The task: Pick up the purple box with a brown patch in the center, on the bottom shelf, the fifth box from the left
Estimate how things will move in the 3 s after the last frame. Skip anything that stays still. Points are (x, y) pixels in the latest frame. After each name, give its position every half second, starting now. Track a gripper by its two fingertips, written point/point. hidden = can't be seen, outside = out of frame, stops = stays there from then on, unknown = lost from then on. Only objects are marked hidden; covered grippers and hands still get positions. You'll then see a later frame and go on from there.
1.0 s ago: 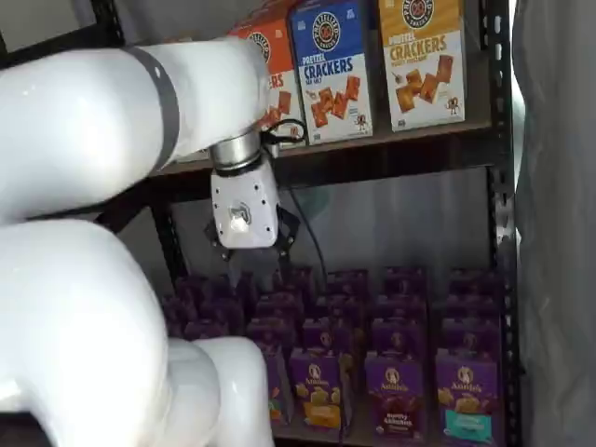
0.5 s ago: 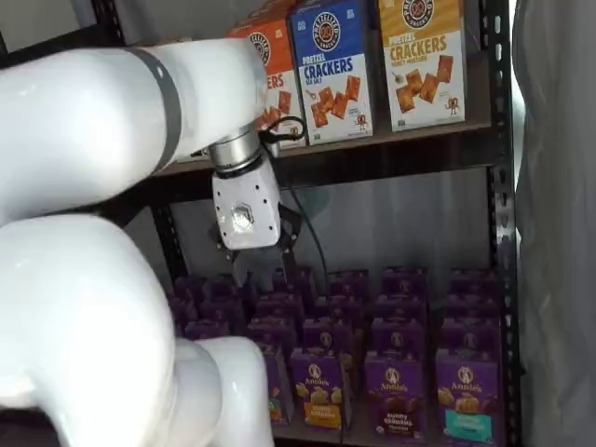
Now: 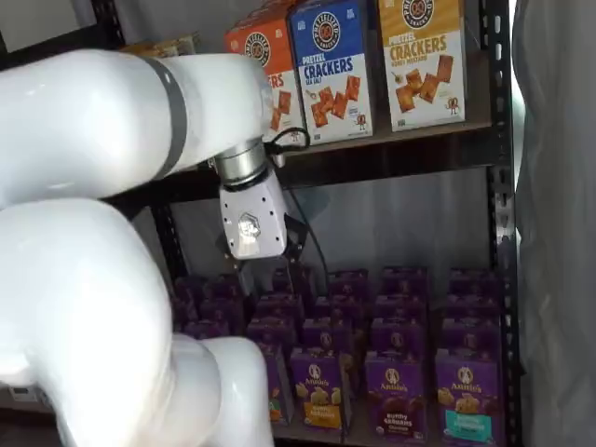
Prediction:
gripper: (251, 286)/(296, 281) (260, 309)/(303, 307) (279, 345)/(321, 345) (301, 376)/(341, 377) (314, 389)/(353, 391) (327, 389)/(365, 390) (339, 386)/(376, 387)

